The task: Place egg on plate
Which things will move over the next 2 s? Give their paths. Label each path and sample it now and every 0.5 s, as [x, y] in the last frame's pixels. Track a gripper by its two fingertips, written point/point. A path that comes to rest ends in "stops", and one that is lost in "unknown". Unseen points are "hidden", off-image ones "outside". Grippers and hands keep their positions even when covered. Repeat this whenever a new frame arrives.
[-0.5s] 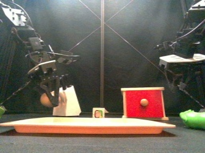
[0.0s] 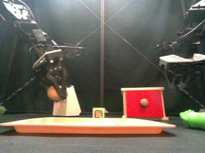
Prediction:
brown egg: [55, 94] [67, 89] [88, 84] [104, 94] [131, 108]
robot's left gripper: [63, 95]/[71, 90] [70, 99]/[86, 84] [93, 100]/[112, 78] [105, 110]/[127, 87] [104, 112]/[128, 87]

